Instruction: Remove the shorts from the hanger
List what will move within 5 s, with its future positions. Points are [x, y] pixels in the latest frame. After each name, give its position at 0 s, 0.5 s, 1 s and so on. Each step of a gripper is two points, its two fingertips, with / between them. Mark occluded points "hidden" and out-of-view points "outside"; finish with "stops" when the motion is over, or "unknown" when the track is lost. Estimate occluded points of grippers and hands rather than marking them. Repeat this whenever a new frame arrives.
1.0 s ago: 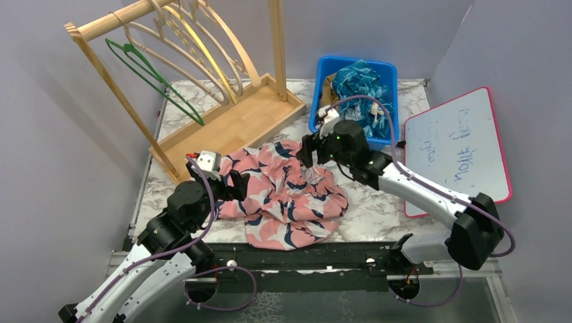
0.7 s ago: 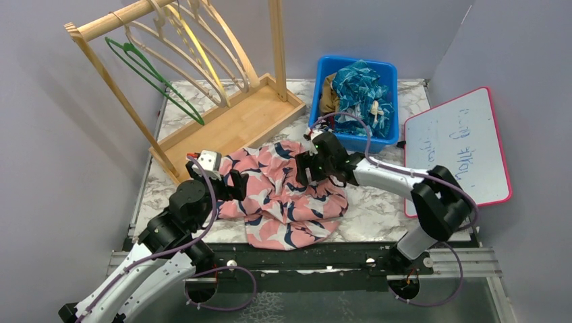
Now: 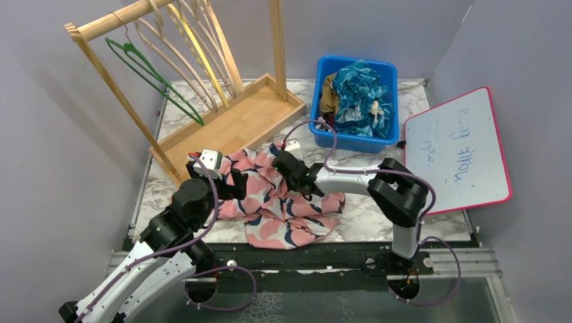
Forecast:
pink patterned shorts: [279, 197] [294, 190] [292, 188] [292, 188] [293, 188] [299, 186] [342, 103] [347, 79] [344, 92] stops
robot's right gripper: [296, 180]/[297, 180] [323, 151]/[323, 150] [298, 200]/[300, 198] [296, 188]/[319, 177] [294, 199]/[318, 194] [314, 183]/[315, 183] [358, 96]/[359, 96] [354, 79]/[356, 79] [340, 118]/[343, 118] [345, 108]/[365, 107] [349, 142]/[374, 139]

